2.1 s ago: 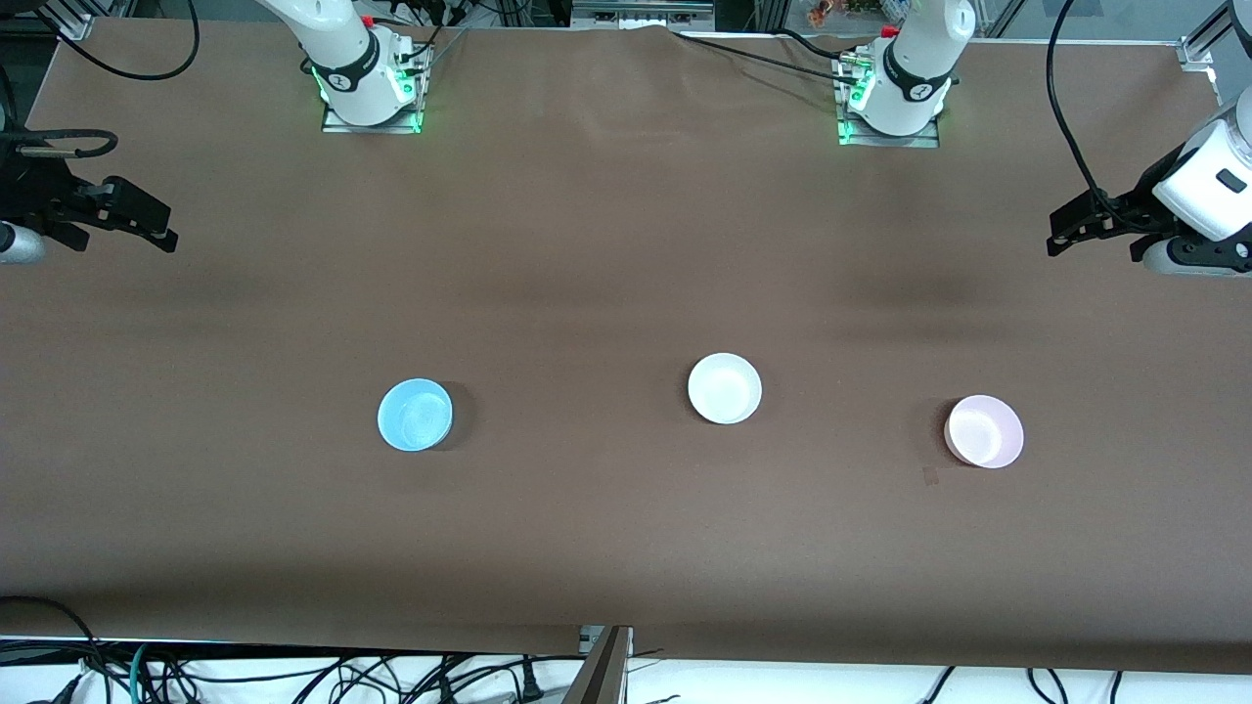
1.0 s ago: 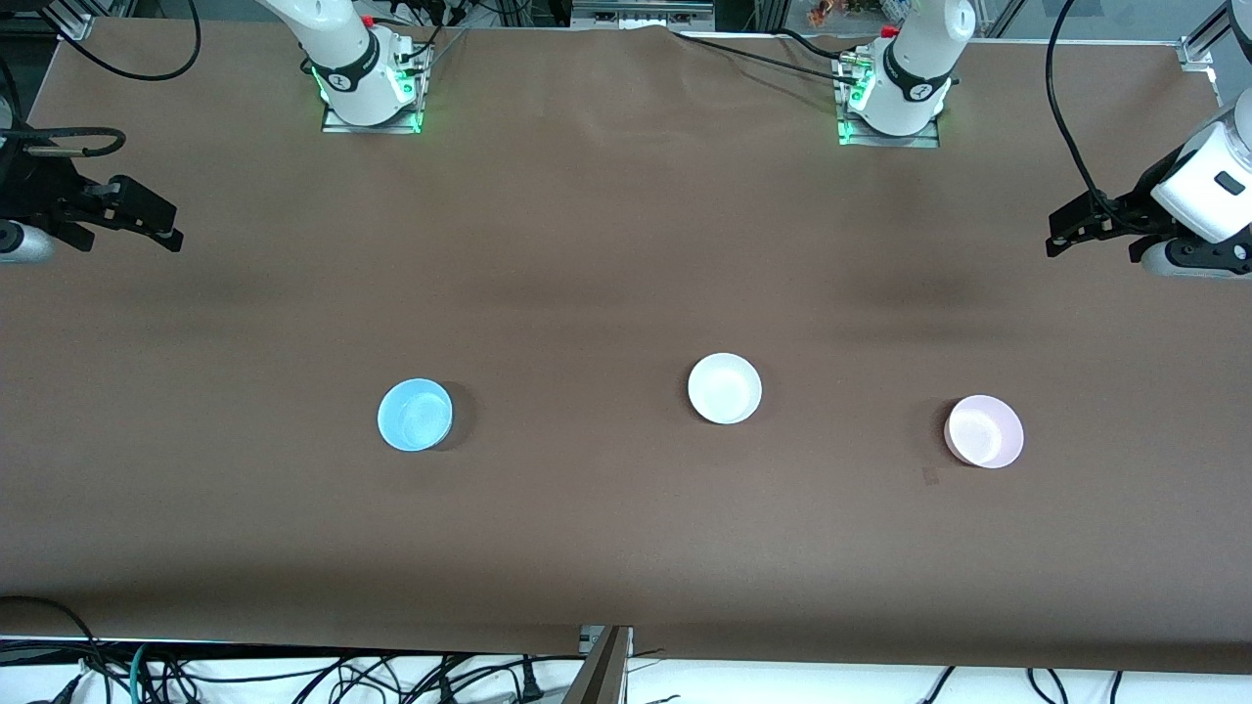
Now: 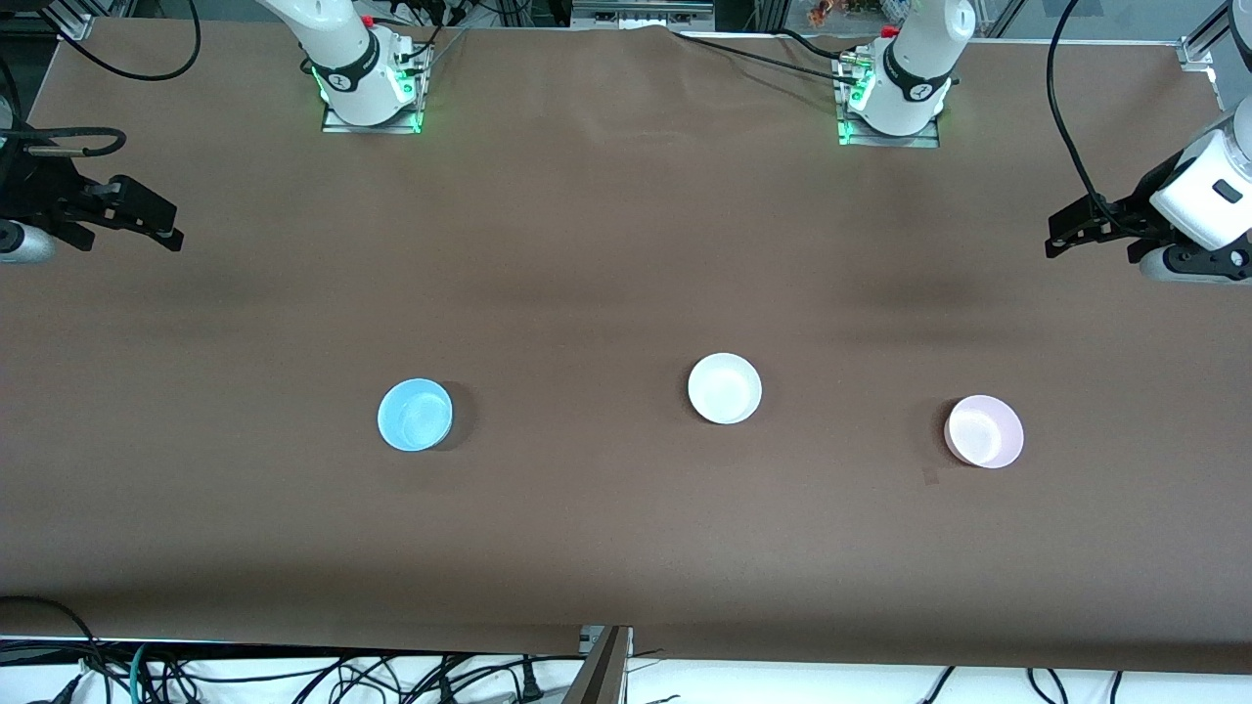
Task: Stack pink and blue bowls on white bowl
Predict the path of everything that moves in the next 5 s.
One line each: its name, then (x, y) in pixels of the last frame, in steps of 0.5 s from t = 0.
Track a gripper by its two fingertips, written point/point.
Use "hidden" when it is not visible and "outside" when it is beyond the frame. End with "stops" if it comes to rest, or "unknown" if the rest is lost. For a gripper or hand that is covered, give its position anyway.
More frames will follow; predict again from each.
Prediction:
pink bowl: (984, 430) (984, 430) (984, 430) (984, 430) (984, 430) (980, 430) (975, 429) (968, 428) (928, 428) (773, 412) (725, 394)
robot's left gripper: (1050, 251)/(1127, 255) (1039, 305)/(1109, 307) (1009, 386)/(1067, 391) (1004, 408)/(1058, 421) (992, 422)/(1044, 435) (1004, 434)/(1026, 441) (1013, 441)/(1015, 441) (1002, 443)/(1003, 444) (967, 441)/(969, 442) (809, 417)/(811, 417) (759, 400)/(761, 400)
robot's right gripper: (95, 243)/(176, 244) (95, 243)/(176, 244) (97, 244)/(178, 245) (97, 244)/(178, 245) (98, 243)/(178, 244) (100, 249)/(180, 250) (90, 247)/(174, 247) (104, 252)/(186, 251) (143, 246)/(219, 243) (222, 298)/(285, 290) (290, 370)/(345, 363)

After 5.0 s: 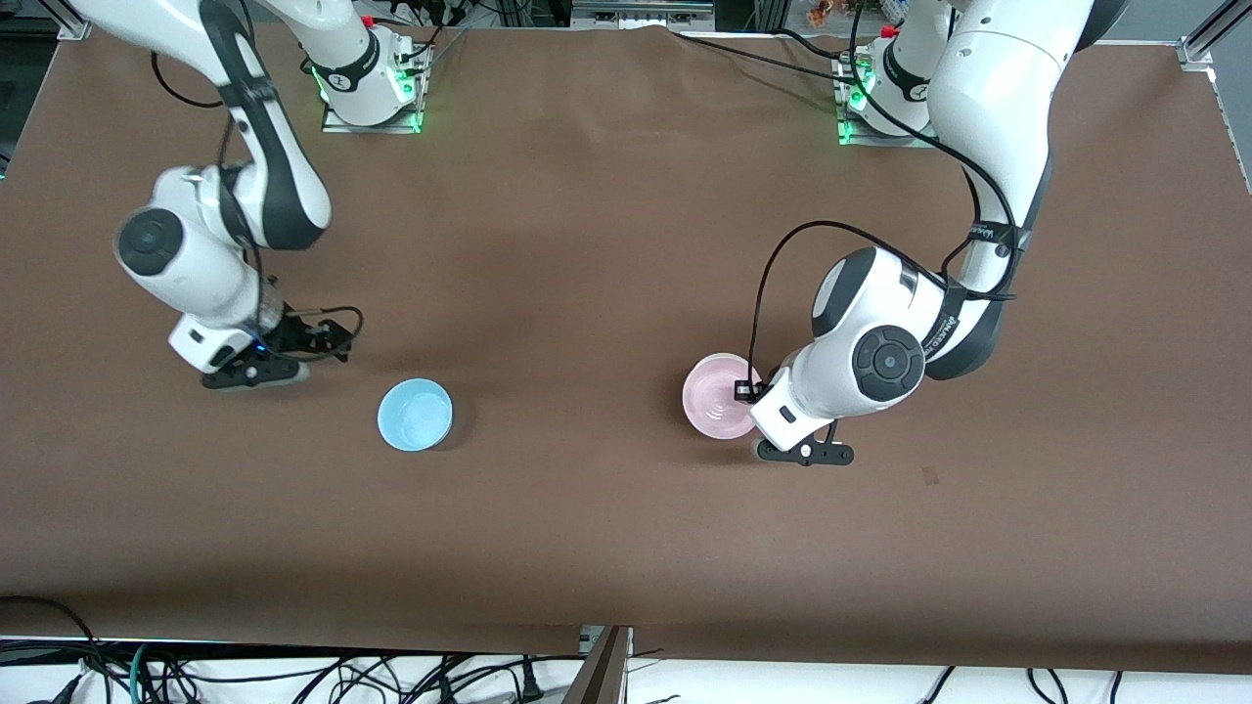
blue bowl: (415, 415) (415, 415) (415, 415) (412, 418) (426, 419) (452, 417) (524, 403) (619, 368) (686, 351) (713, 365) (724, 379)
robot's left gripper: (757, 400)/(758, 400) (774, 395)/(776, 395) (774, 395)/(776, 396) (758, 390)/(759, 391) (753, 384)/(757, 385) (740, 381)/(776, 391) (838, 384)/(898, 391) (988, 361)/(1055, 370) (1136, 320)/(1219, 327) (1074, 263)/(1156, 268) (1067, 265)/(1147, 269)
robot's right gripper: (286, 366)/(341, 359) (321, 407)/(376, 400) (335, 425)/(387, 421) (369, 428)/(387, 427) (382, 426)/(385, 426) (409, 420)/(411, 420) (484, 410)/(486, 410) (589, 365)/(591, 365) (672, 343)/(674, 343) (683, 366)/(684, 366) (690, 381)/(692, 381)

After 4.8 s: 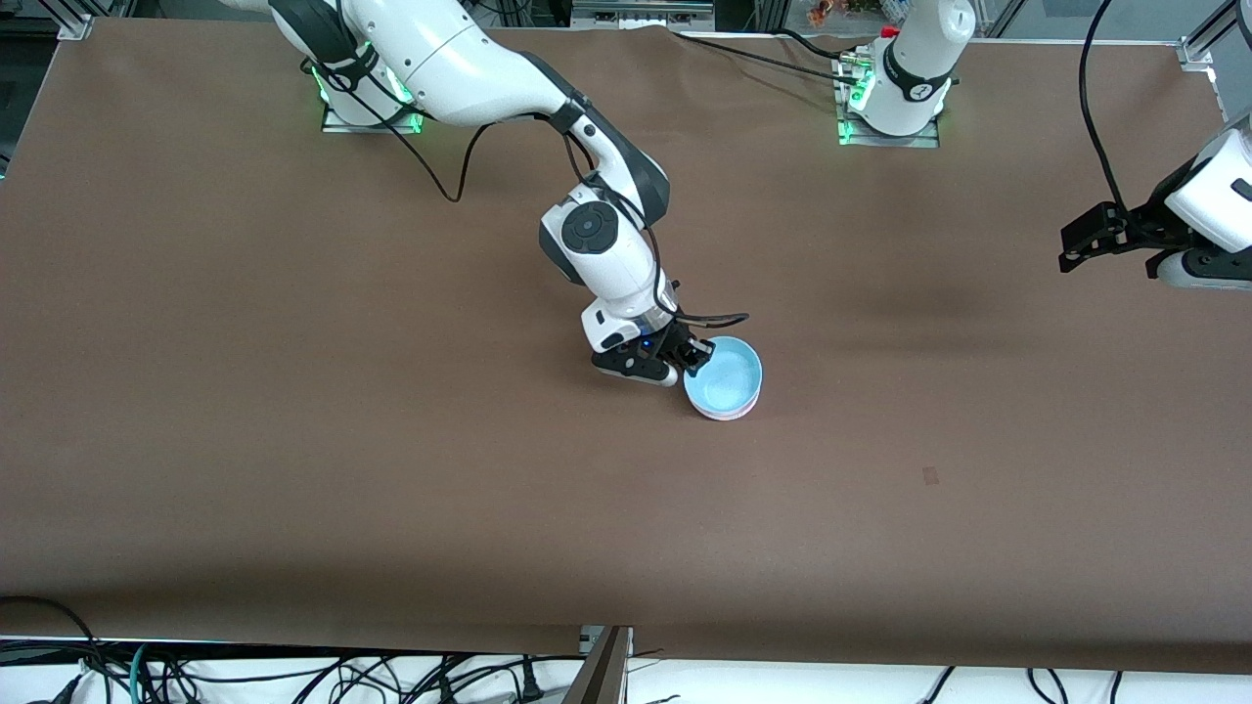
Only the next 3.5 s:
robot's right gripper: (691, 374)/(693, 374) (693, 385)/(694, 385) (693, 384)/(695, 384) (689, 382)/(690, 383) (677, 380)/(712, 390) (609, 367)/(666, 385) (423, 326)/(491, 337) (305, 296)/(369, 305)

